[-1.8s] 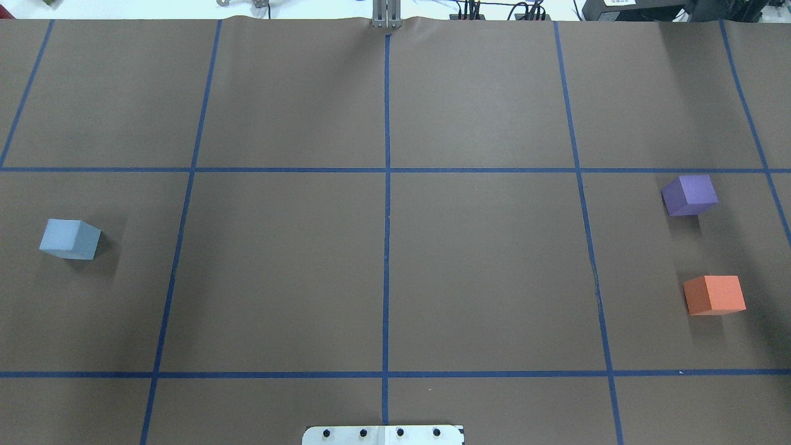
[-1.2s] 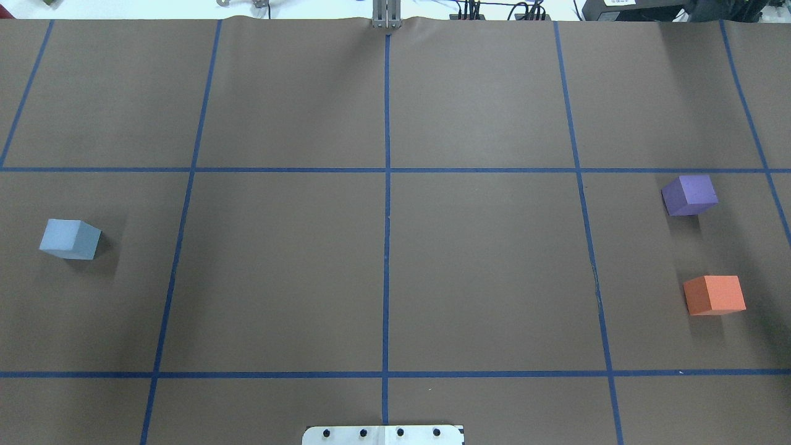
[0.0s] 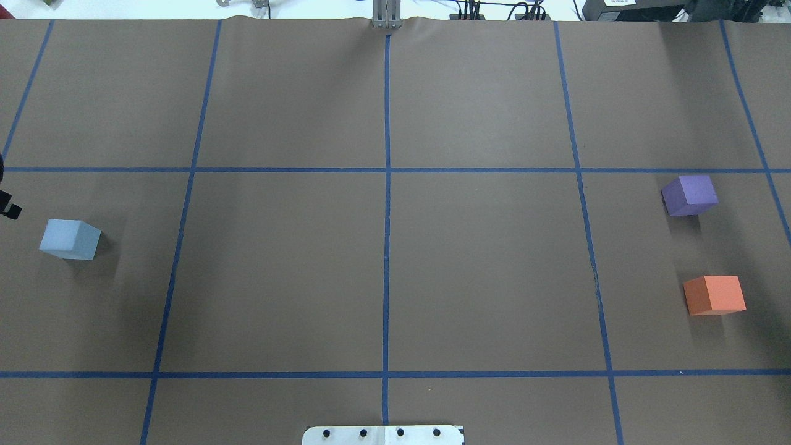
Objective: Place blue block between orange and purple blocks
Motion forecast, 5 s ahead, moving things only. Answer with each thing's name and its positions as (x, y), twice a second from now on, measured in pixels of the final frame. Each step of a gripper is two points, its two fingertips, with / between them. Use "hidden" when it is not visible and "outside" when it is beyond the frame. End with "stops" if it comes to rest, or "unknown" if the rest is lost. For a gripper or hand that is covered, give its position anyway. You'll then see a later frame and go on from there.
light blue block: (70, 239) (70, 239) (70, 239) (70, 239) (73, 240) (89, 229) (169, 215) (316, 233) (430, 248) (467, 251) (466, 255)
robot's left gripper: outside/(16, 214) (24, 228)/(68, 234) (34, 241)/(77, 246) (48, 247)/(92, 250) (59, 243)/(101, 247) (74, 238)/(102, 241) (154, 207)/(181, 206) (303, 235)/(334, 230) (421, 257)/(453, 253) (451, 258)/(481, 254) (446, 257)/(484, 253)

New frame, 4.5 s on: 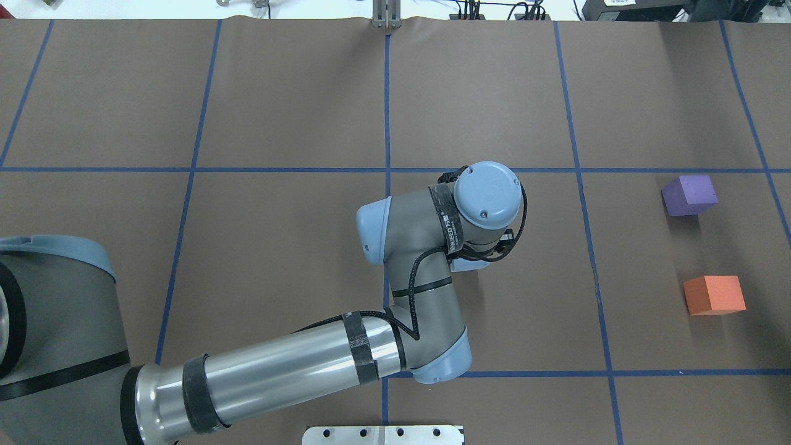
robot's left gripper: (450, 258)/(481, 254) (447, 257)/(484, 254) (443, 238)/(492, 232) (308, 216)/(361, 212) (184, 191)/(237, 193) (156, 188)/(208, 192) stops
robot's right gripper: outside outside outside (700, 141)/(746, 133) (520, 178)/(571, 183) (435, 221)/(485, 231) (439, 235)/(488, 233) (444, 252)/(491, 244) (450, 255)/(495, 247) (449, 253)/(482, 247) (463, 242)/(492, 238)

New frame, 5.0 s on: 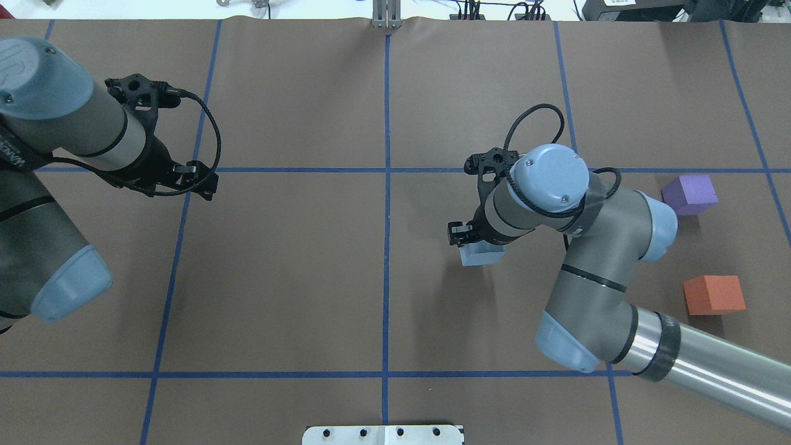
light blue block: (481, 245) (604, 224) (647, 228) (683, 234) (719, 241) (712, 236) (704, 237) (699, 239) stops
robot's right gripper: (463, 242)/(492, 238) (579, 215)/(612, 217) (668, 215)/(702, 215) (695, 231)/(727, 231) (697, 236)/(728, 236) (688, 230)/(718, 230) (678, 232)/(707, 231) (676, 235)/(705, 234) (675, 236)/(711, 235) (682, 236)/(726, 234) (728, 215)/(776, 216)

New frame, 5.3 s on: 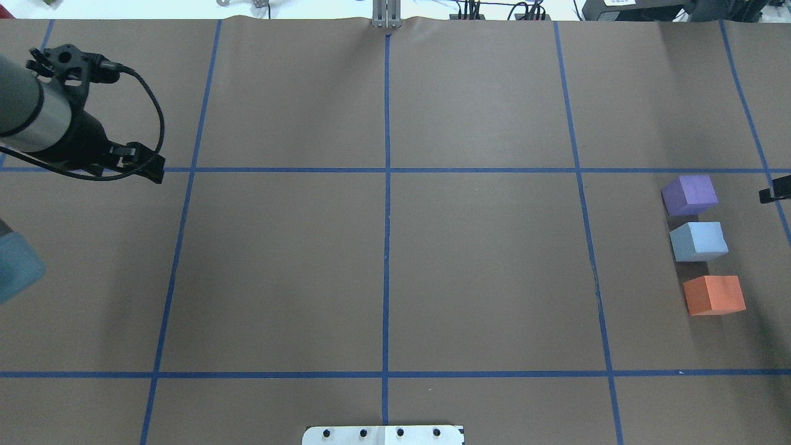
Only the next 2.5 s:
robot's left gripper: (108, 172)/(163, 178) outside/(24, 163) outside outside outside outside
robot's right gripper: (762, 197)/outside outside outside outside stops

